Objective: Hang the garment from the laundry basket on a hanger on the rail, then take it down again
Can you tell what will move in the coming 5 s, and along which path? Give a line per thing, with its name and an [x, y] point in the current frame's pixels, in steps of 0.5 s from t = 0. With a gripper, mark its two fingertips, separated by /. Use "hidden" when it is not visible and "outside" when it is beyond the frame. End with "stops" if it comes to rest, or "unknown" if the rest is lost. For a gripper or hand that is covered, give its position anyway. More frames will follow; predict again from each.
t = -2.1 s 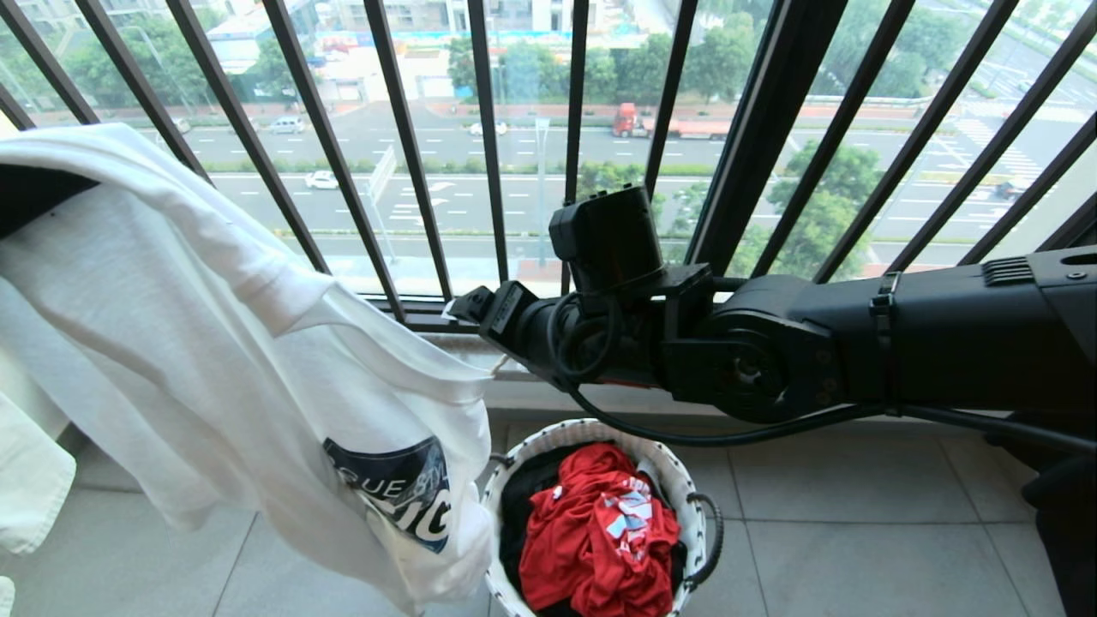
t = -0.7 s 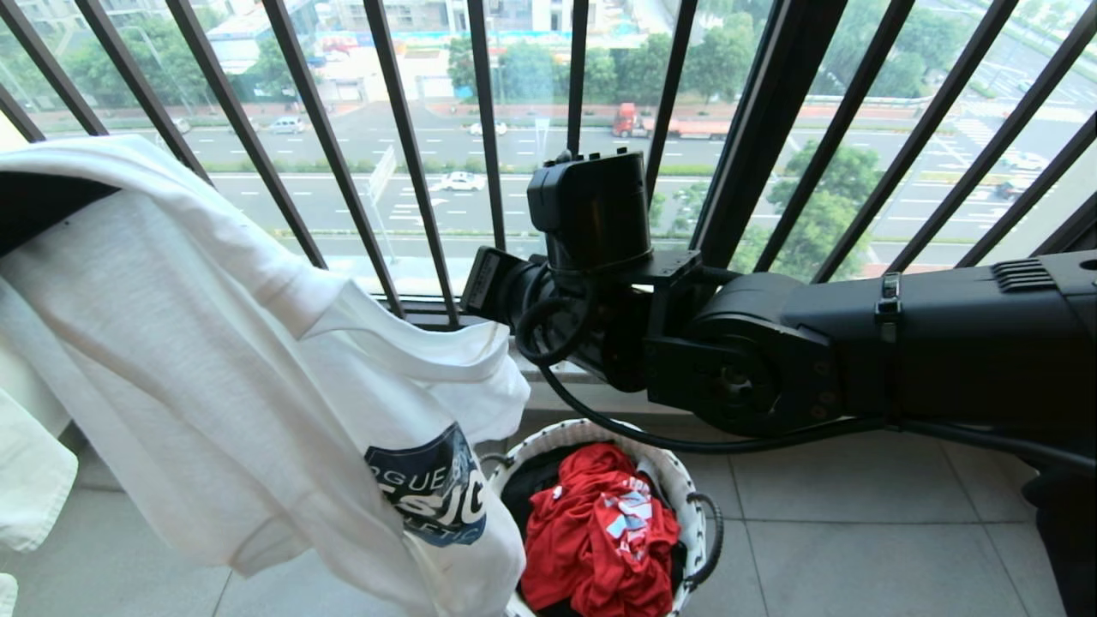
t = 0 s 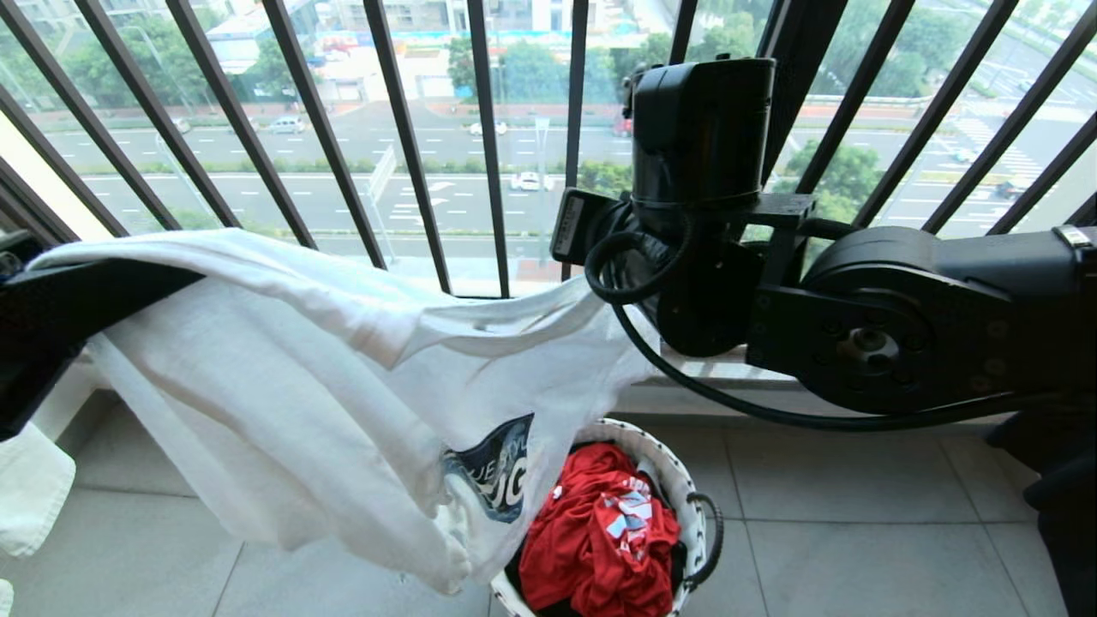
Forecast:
white printed T-shirt: [360, 394] [410, 430] [442, 398] [460, 372] [491, 392] [528, 415] [529, 411] [536, 412] [546, 415] stops
thin metal hanger: [506, 334] [557, 317] [548, 308] [542, 298] [558, 291] [580, 287] [587, 282] [592, 285] [602, 289] [607, 282] [609, 278]
robot's left gripper: [234, 236]/[233, 239] [299, 294]/[299, 298] [354, 238]/[357, 239] [377, 194]/[383, 193] [408, 226]/[414, 225] [392, 225]/[440, 222] [372, 239]/[446, 247] [387, 289]/[391, 290] [426, 308]/[428, 310] [481, 301]/[522, 344] [507, 304]/[564, 378]
robot's right gripper: [595, 213]/[601, 215] [641, 182]/[647, 183] [640, 178]/[646, 180] [628, 175]/[634, 177] [637, 164]/[643, 166] [643, 157]/[650, 160] [667, 148]/[673, 151] [669, 153]/[675, 156] [678, 151]/[684, 153] [681, 143]/[687, 146] [683, 138]/[690, 140]

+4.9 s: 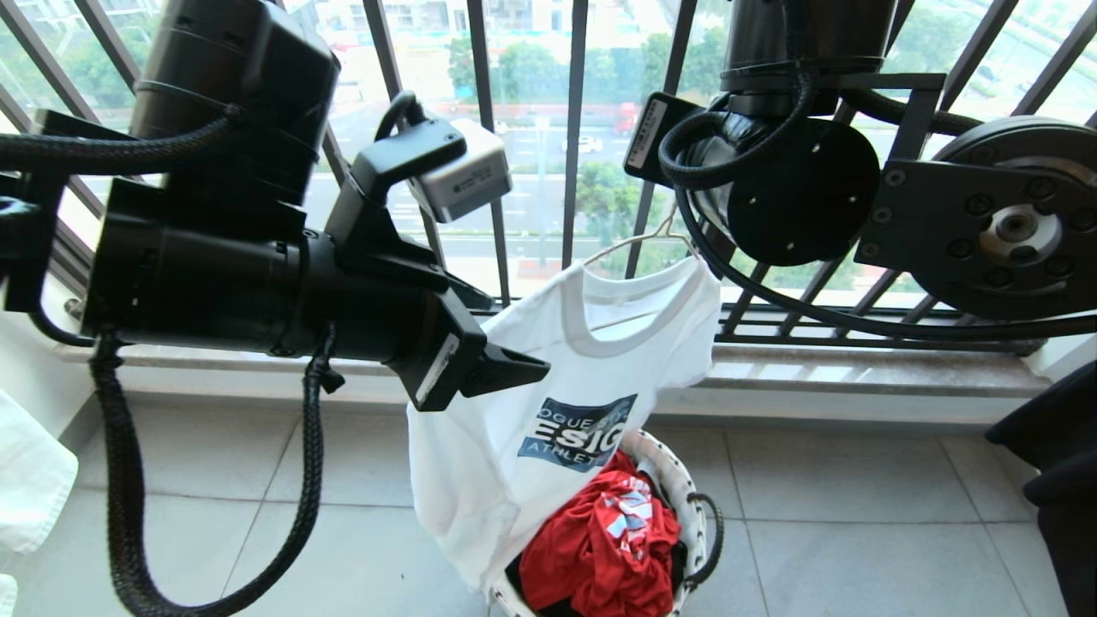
white printed T-shirt: [548, 411] [548, 411] [548, 408] [550, 408] [552, 408] [548, 410] [548, 404] [537, 395] [520, 379] [484, 356] [468, 349]
thin metal hanger: [609, 279] [609, 274] [609, 271] [609, 272] [609, 272] [607, 272] [605, 262] [592, 233] [572, 198] [512, 170] [486, 166]
robot's left gripper: [500, 300]/[557, 368] [521, 298]/[584, 374] [537, 286]/[603, 360] [560, 289]/[595, 326] [572, 308]/[578, 314] [572, 302]/[578, 308] [571, 290]/[577, 296] [550, 273]/[556, 279] [528, 254]/[535, 258] [477, 240]/[484, 243] [446, 264]/[453, 266]
robot's right gripper: [683, 140]/[689, 142] [684, 131]/[691, 134] [682, 130]/[689, 132] [682, 130]/[688, 132] [680, 132]/[687, 134] [671, 135]/[693, 142] [641, 128]/[721, 154] [632, 160]/[739, 172] [661, 141]/[797, 143] [715, 200]/[755, 196] [563, 283]/[566, 282]

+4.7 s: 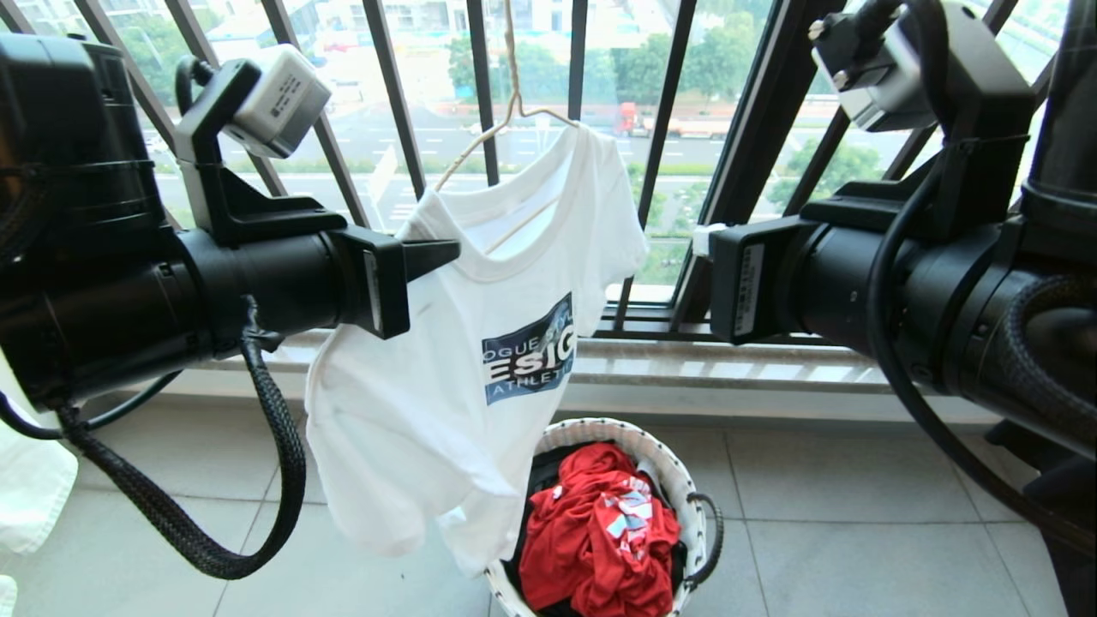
white printed T-shirt: [471, 348] [466, 350] [462, 351] [460, 349] [453, 348] [449, 348] [449, 348] [446, 349] [447, 359] [455, 378] [468, 398]
thin metal hanger: [490, 161] [484, 169] [479, 173] [475, 167] [467, 165] [463, 165] [463, 166] [458, 155] [458, 159] [463, 167] [468, 174]
robot's left gripper: [455, 239]/[462, 241] [450, 263]/[457, 265] [454, 266]/[462, 268] [452, 254]/[459, 256] [437, 242]/[444, 244] [436, 255]/[443, 257] [433, 250]/[440, 251] [427, 241]/[435, 243] [427, 246]/[434, 248] [431, 251]/[438, 253] [432, 254]/[440, 255]
robot's right gripper: [699, 239]/[702, 238] [475, 275]/[478, 273] [400, 290]/[403, 288] [382, 270]/[385, 268] [601, 217]/[604, 217] [668, 194]/[670, 194] [693, 205]/[696, 205] [713, 234]/[715, 234] [706, 249]/[708, 248] [721, 236]/[723, 236] [703, 248]/[705, 247]

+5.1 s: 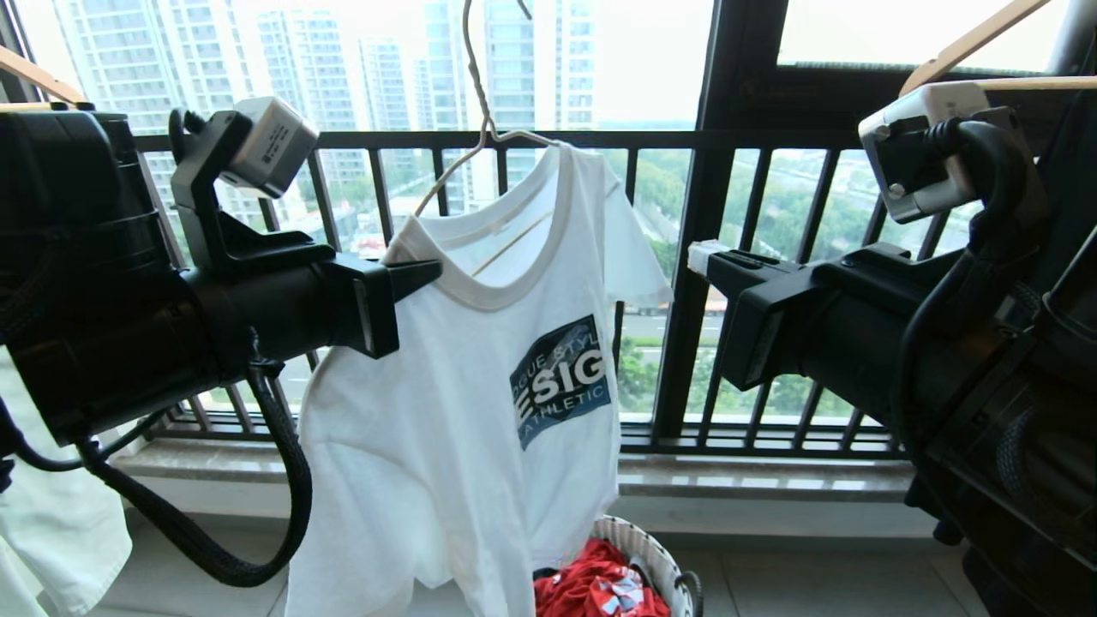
white printed T-shirt: [471, 403] [468, 412] [425, 444] [364, 488] [373, 497] [381, 499] [393, 508] [392, 512] [356, 505] [295, 491] [215, 472]
thin metal hanger: [470, 177] [472, 183] [440, 235] [390, 311] [388, 323] [395, 324] [406, 333] [399, 334] [354, 332] [276, 341] [136, 324]
robot's left gripper: [432, 258]/[440, 260] [432, 259]/[439, 261] [408, 322]/[415, 325] [294, 408]/[301, 414] [288, 417]/[294, 424] [297, 425]/[303, 432] [299, 458]/[304, 468] [289, 464]/[294, 474] [268, 424]/[276, 431] [191, 435]/[200, 440] [70, 440]/[82, 441]
robot's right gripper: [700, 252]/[702, 251] [703, 253]/[705, 252] [733, 226]/[735, 225] [740, 225]/[742, 224] [725, 248]/[727, 247] [726, 250]/[728, 249] [726, 247]/[728, 247] [726, 252]/[728, 252] [725, 265]/[727, 264] [742, 247]/[744, 246] [762, 232]/[764, 231]

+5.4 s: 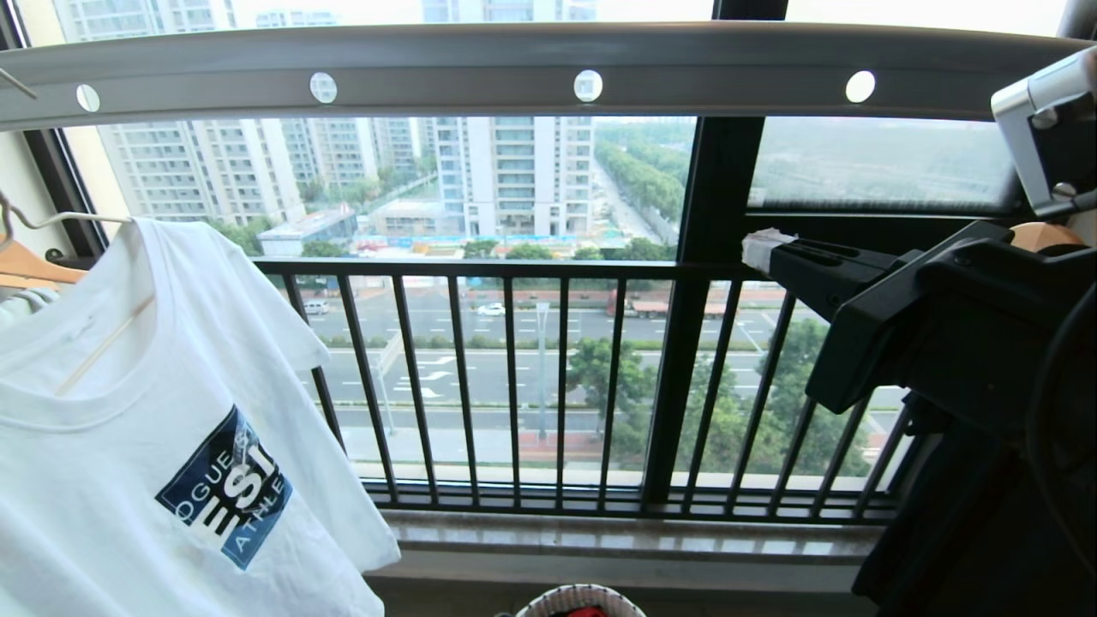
white printed T-shirt: [171, 442] [110, 442] [128, 439] [152, 434] [155, 432] [148, 432] [155, 435] [166, 442] [159, 442] [167, 445] [176, 444]
thin metal hanger: [26, 266] [5, 270] [27, 255] [50, 244] [66, 241] [78, 245] [88, 251] [94, 262] [93, 262] [100, 268] [107, 271]
robot's left gripper: outside/[2, 388] outside [15, 347]/[29, 345] [40, 332]/[53, 330] [56, 331]/[69, 330] [72, 327]/[84, 325] [88, 333]/[100, 331] [92, 341]/[104, 340] [91, 346]/[103, 344] [59, 351]/[108, 345] outside/[106, 369]
robot's right gripper: [755, 244]/[758, 243] [754, 248]/[757, 247] [753, 252]/[756, 251] [752, 255]/[754, 254] [747, 260]/[749, 259] [735, 276]/[737, 275] [730, 280]/[732, 279] [730, 279]/[732, 278] [730, 278]/[732, 277] [733, 276]/[735, 275] [740, 267]/[742, 266]

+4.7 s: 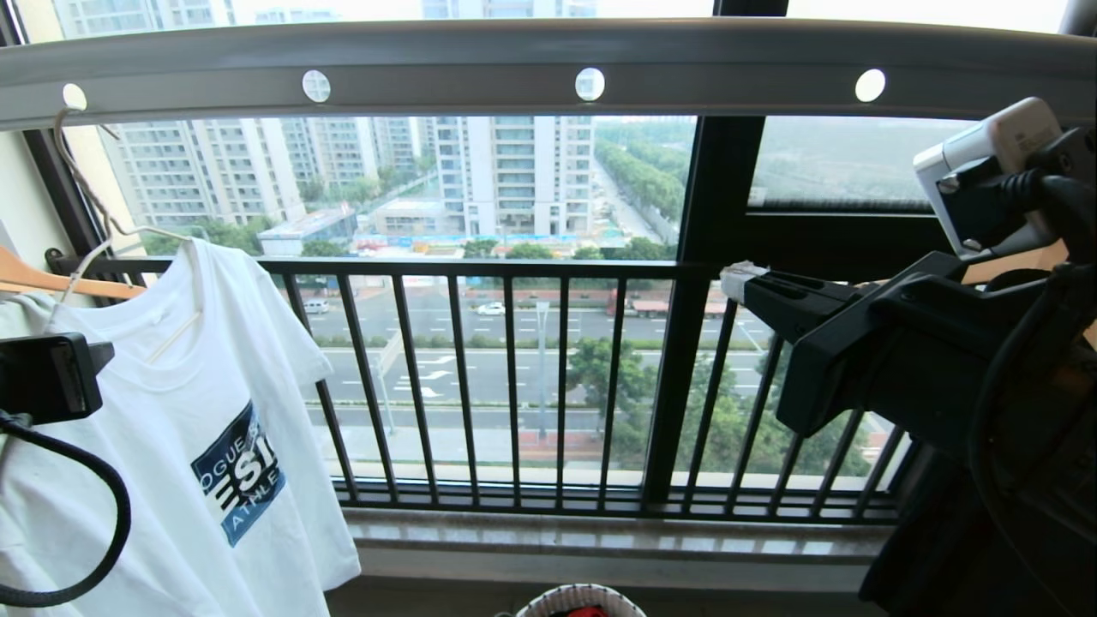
white printed T-shirt: [171, 446] [178, 444] [185, 442] stops
robot's left gripper: [42, 353]/[120, 344] outside/[65, 375] outside outside outside outside outside outside outside outside outside
robot's right gripper: [733, 275]/[735, 274] [744, 265]/[746, 264] [755, 257]/[757, 256] [797, 230]/[799, 229] [980, 206]/[983, 205] outside outside outside outside outside outside

